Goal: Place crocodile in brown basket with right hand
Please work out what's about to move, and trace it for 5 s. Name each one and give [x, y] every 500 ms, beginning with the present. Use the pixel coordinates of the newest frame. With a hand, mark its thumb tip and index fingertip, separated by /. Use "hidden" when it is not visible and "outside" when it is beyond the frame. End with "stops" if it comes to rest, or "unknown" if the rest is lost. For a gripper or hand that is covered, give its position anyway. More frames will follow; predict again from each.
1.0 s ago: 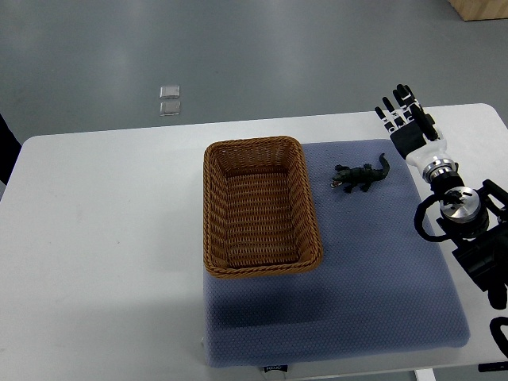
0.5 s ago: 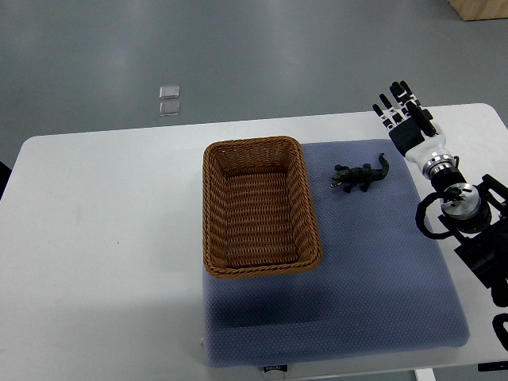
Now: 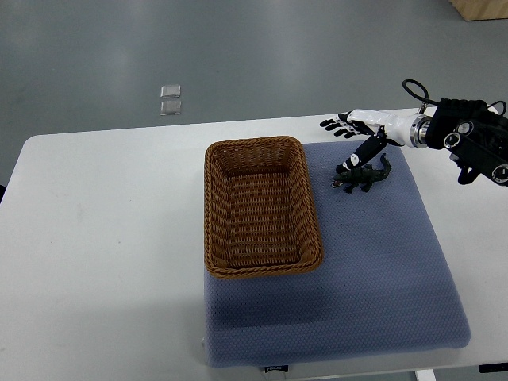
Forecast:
dark toy crocodile: [361, 175] [361, 175] [361, 175] [362, 174] [364, 172] [385, 116] [339, 99] [298, 142] [257, 186] [259, 194] [259, 194]
five-fingered robot hand: [345, 167]/[321, 125] [372, 173]/[343, 139] [364, 191]/[341, 154] [368, 192]/[347, 160] [368, 185]/[352, 165] [394, 124]/[372, 106] [352, 106]/[325, 87] [307, 149]/[284, 129] [263, 193]/[242, 172] [271, 197]/[241, 161] [291, 90]/[290, 40]

